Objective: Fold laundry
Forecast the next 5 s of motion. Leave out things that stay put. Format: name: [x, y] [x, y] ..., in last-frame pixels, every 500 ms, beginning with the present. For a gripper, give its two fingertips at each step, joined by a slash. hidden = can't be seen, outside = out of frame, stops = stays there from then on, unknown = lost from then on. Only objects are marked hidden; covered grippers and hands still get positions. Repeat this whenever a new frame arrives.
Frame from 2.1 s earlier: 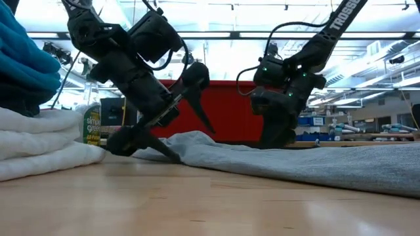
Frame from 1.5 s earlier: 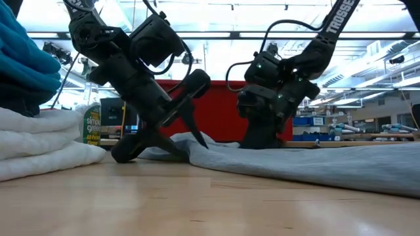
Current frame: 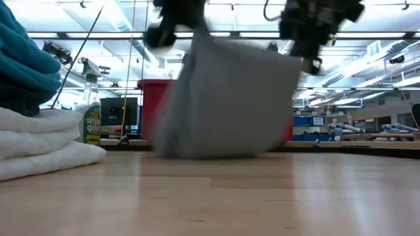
grey garment: [228, 97] [285, 125] [289, 138] [289, 142] [294, 146] [281, 119] [195, 71] [62, 13] [22, 30] [24, 24] [92, 36]
teal garment: [20, 54] [20, 54] [20, 54] [20, 54] [20, 54] [20, 54] [20, 54] [20, 55] [19, 68] [36, 61] [128, 71]
dark navy garment: [18, 97] [18, 97] [18, 97] [18, 97] [18, 97] [18, 97] [18, 97] [18, 97] [17, 101] [34, 95] [95, 93]
white quilted cloth: [41, 143] [41, 143] [41, 143] [41, 143] [41, 143] [41, 143] [41, 143] [41, 143] [41, 144] [54, 141] [102, 142]
robot's left gripper: [211, 29]/[211, 29] [223, 67]/[224, 66] [226, 115]/[234, 108] [216, 115]/[238, 94] [237, 160]/[261, 140] [262, 144]/[264, 142] [190, 42]/[192, 40] outside outside outside [58, 78]/[63, 70]
robot's right gripper: [283, 56]/[283, 56] [295, 93]/[295, 93] [302, 118]/[309, 123] [324, 126]/[345, 137] [315, 147]/[336, 165] [309, 151]/[310, 153] [230, 50]/[231, 53] outside outside/[3, 37] outside/[78, 60] [173, 30]/[202, 59]

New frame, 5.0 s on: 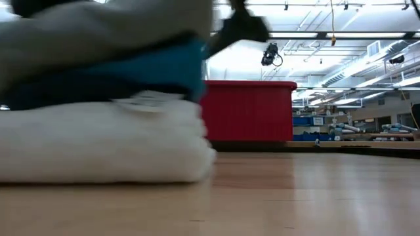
grey garment: [92, 36] [226, 60] [257, 58] [253, 68] [249, 78] [244, 88] [237, 95] [232, 100] [230, 97] [232, 45] [223, 32]
teal garment: [128, 71] [246, 87] [269, 89] [270, 94] [271, 99] [272, 104] [268, 110] [263, 114] [255, 112] [251, 62] [238, 48]
dark navy garment: [95, 93] [223, 107] [255, 109] [252, 111] [250, 112] [248, 113] [241, 118] [238, 122] [238, 118] [240, 62] [229, 49]
white quilted cloth: [102, 142] [214, 143] [251, 142] [251, 143] [251, 143] [251, 144] [246, 146] [245, 147] [244, 142] [238, 90] [225, 69]
robot's left gripper: [58, 78]/[63, 70] [183, 80]/[189, 72] [218, 57]/[223, 47] [205, 70]/[220, 38] [172, 73]/[192, 34] [172, 118]/[195, 80] [190, 158]/[214, 116] [207, 165]/[222, 134] [222, 132]/[226, 122] [229, 63]/[232, 55] [215, 48]/[218, 43]
robot's right gripper: [173, 30]/[202, 59] [262, 34]/[283, 65] [315, 47]/[341, 70] [300, 36]/[326, 63] [294, 47]/[325, 77] [278, 91]/[321, 119] [275, 125]/[316, 159] [253, 140]/[283, 174] [243, 126]/[253, 141] [239, 58]/[241, 72] [230, 38]/[232, 48]

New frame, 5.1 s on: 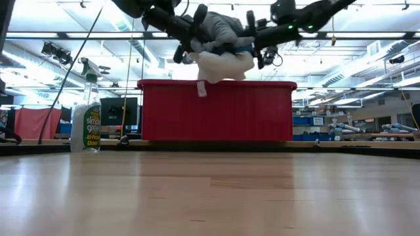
robot's left gripper: [212, 49]/[215, 45] [202, 75]/[204, 72] [184, 106]/[197, 94] [184, 72]/[194, 59] [194, 9]/outside [164, 3]/outside [135, 2]/[135, 1] [137, 13]/[137, 13] [124, 21]/[124, 21] [112, 40]/[112, 40] [111, 69]/[111, 69]
robot's right gripper: [225, 40]/[227, 50] [216, 67]/[219, 74] [225, 87]/[235, 101] [224, 59]/[233, 72] outside/[235, 6] outside outside [318, 26]/[318, 26] [328, 35]/[328, 35] [332, 43]/[332, 43] [331, 62]/[331, 63]

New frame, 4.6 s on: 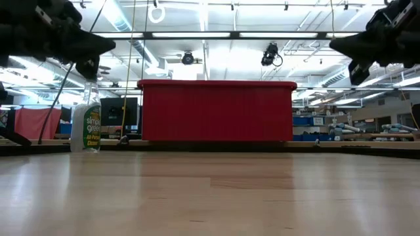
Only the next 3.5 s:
robot's left gripper: [113, 43]/[113, 43] [111, 69]/[111, 69] stops
robot's right gripper: [330, 45]/[330, 45] [333, 62]/[332, 63] [335, 59]/[335, 60] stops

